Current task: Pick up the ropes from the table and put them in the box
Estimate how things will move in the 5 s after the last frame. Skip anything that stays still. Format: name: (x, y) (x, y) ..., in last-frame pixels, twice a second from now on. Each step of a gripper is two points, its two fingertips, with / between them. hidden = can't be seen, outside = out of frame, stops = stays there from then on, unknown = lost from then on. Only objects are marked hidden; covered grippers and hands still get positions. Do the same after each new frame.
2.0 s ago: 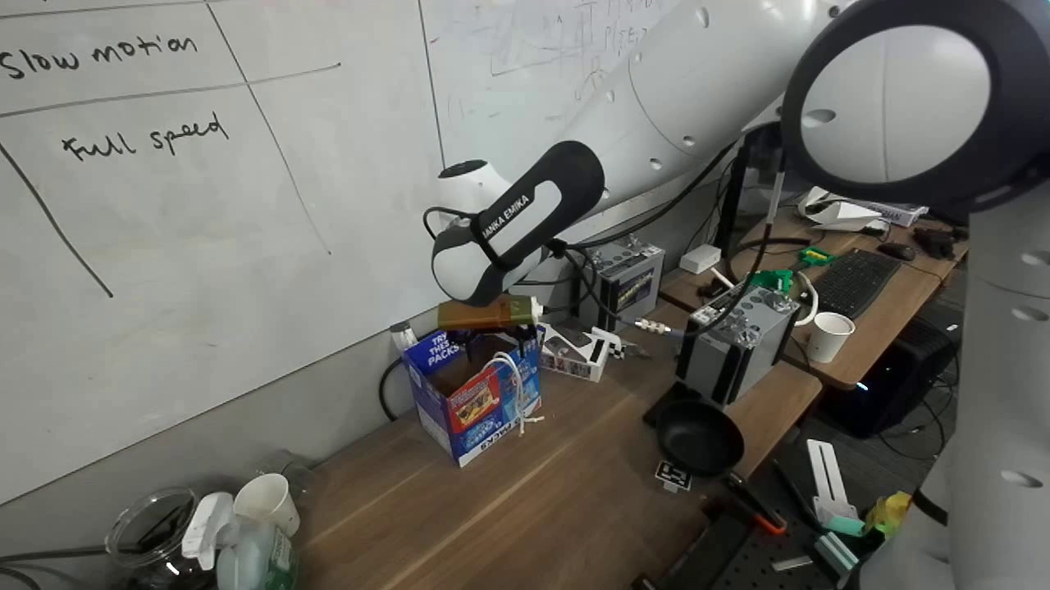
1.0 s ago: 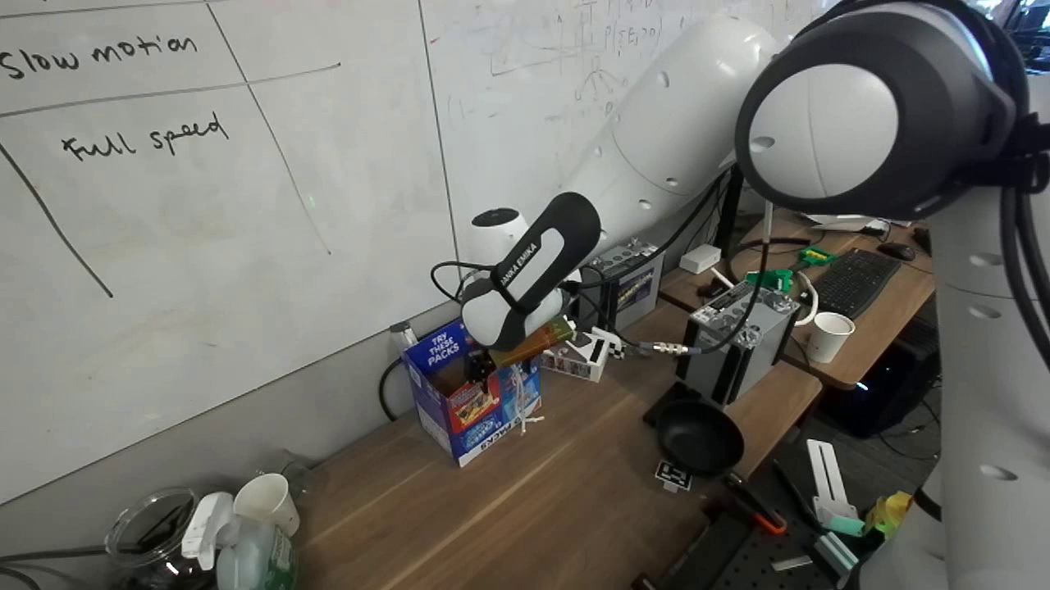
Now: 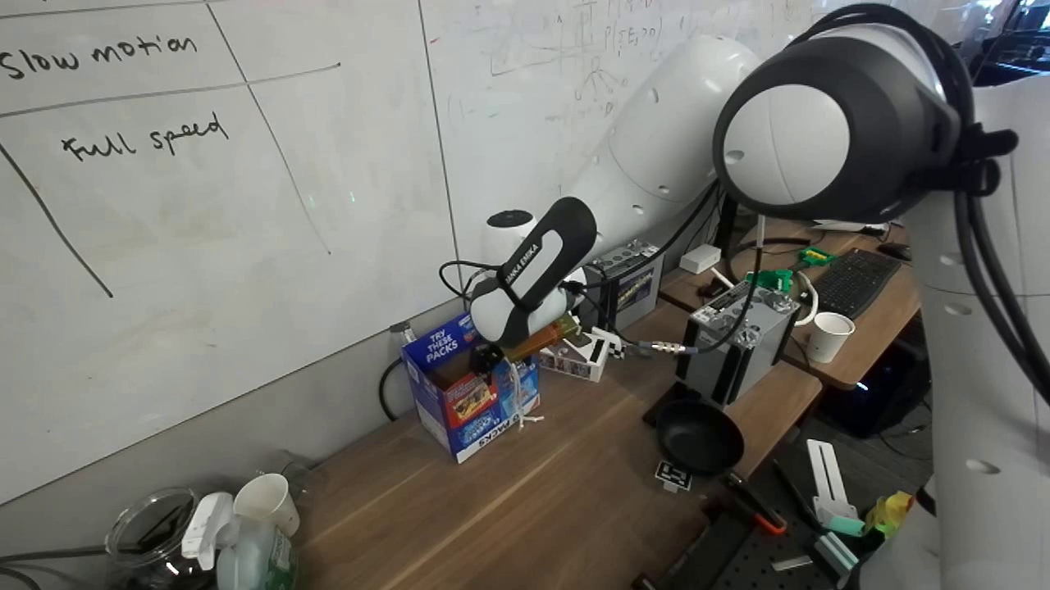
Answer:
gripper: (526, 363)/(490, 381) (523, 364)/(489, 382) (514, 373)/(498, 381) (510, 376)/(505, 378) (501, 352)/(497, 354) (490, 308)/(484, 310) (483, 286)/(477, 287) (492, 311)/(476, 316) (517, 329)/(478, 346) (520, 358)/(481, 380) (513, 380)/(475, 401)

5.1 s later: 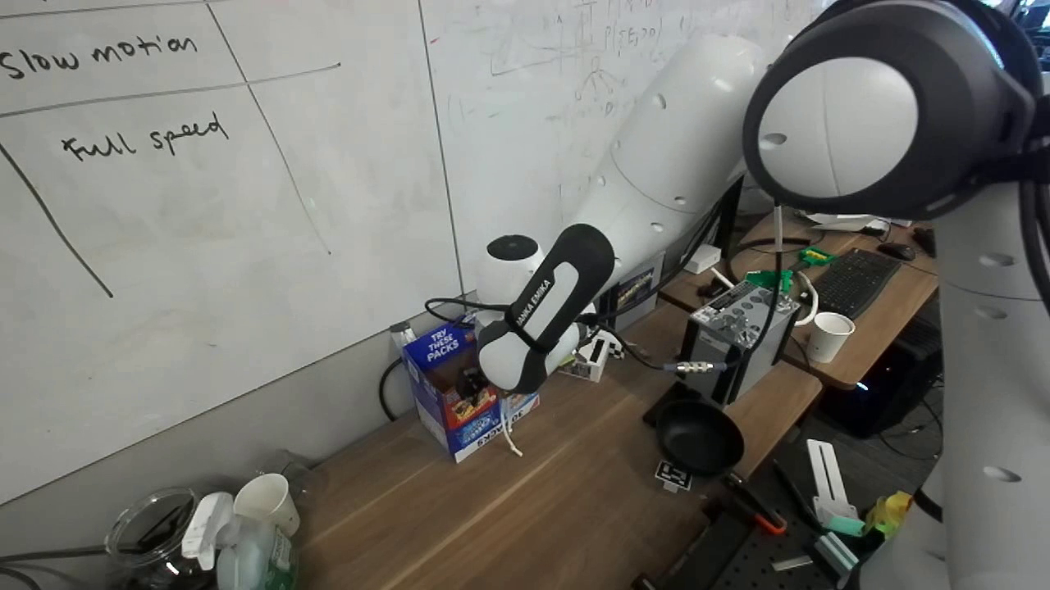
white rope: (502, 406) (502, 406) (502, 406) (500, 407) (494, 410) (493, 404) (490, 379) (482, 343) (472, 320) (466, 338) hidden
gripper: (512, 382)/(475, 402) (512, 375)/(475, 393) (511, 375)/(475, 392) (501, 384)/(484, 393) (493, 389)/(491, 390) (494, 386)/(491, 387) (491, 354)/(488, 355) (483, 297)/(480, 298) (472, 269)/(469, 270) (473, 303)/(467, 305) (508, 320)/(476, 331)

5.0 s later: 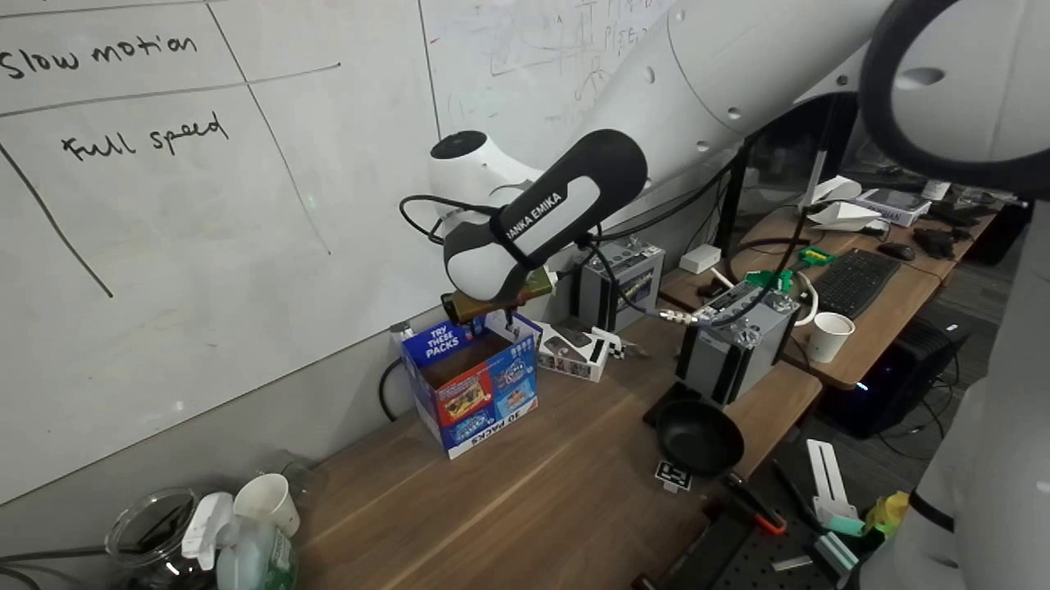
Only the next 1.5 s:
gripper: (508, 320)/(476, 331) (562, 338)/(512, 366) (598, 373)/(555, 409) (602, 377)/(563, 409)

